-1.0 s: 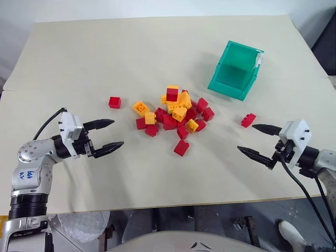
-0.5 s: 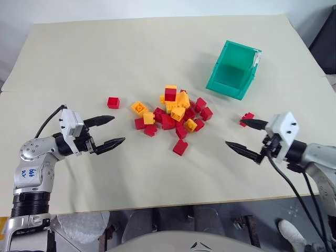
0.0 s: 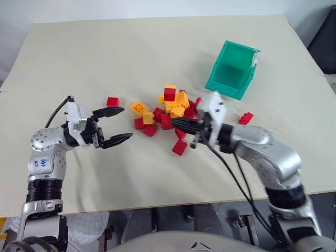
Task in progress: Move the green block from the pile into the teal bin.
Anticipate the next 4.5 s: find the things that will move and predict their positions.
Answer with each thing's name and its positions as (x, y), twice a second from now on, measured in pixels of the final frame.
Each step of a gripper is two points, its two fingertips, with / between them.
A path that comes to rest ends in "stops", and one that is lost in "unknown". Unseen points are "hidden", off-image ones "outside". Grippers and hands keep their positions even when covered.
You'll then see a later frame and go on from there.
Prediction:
green block: hidden hidden (166, 108) (166, 108) (166, 108) (166, 108) (161, 112) (175, 97) (237, 53) (228, 74)
red and yellow stacked block: (170, 93) (165, 91) (167, 57) (167, 61) (167, 61) (169, 61) (165, 61) (167, 60) (165, 60) (169, 60)
long yellow block: (182, 100) hidden (167, 85) (167, 86) (167, 86) (167, 86) (165, 85) (167, 86) (165, 85) (168, 85)
small yellow block: (177, 113) hidden hidden (198, 107) (198, 107) hidden hidden hidden (196, 107) (199, 107)
red block: (167, 122) (164, 122) (163, 122) (163, 122) (163, 122) (162, 122) (155, 139) (156, 139) (154, 139) (157, 139)
left gripper: (125, 109)/(133, 134) (125, 106)/(132, 133) (126, 104)/(133, 131) (127, 103)/(134, 130) (127, 101)/(135, 128) (124, 104)/(134, 130) (123, 105)/(134, 131) (133, 103)/(144, 129) (164, 78)/(178, 101) (160, 80)/(175, 100)
right gripper: (171, 120)/(170, 122) (151, 103)/(150, 106) (193, 90)/(194, 95) (243, 96)/(228, 115) (193, 93)/(180, 114) (172, 95)/(163, 114) (154, 107)/(148, 124) (177, 90)/(167, 104) (235, 49)/(224, 58) (239, 45)/(219, 64)

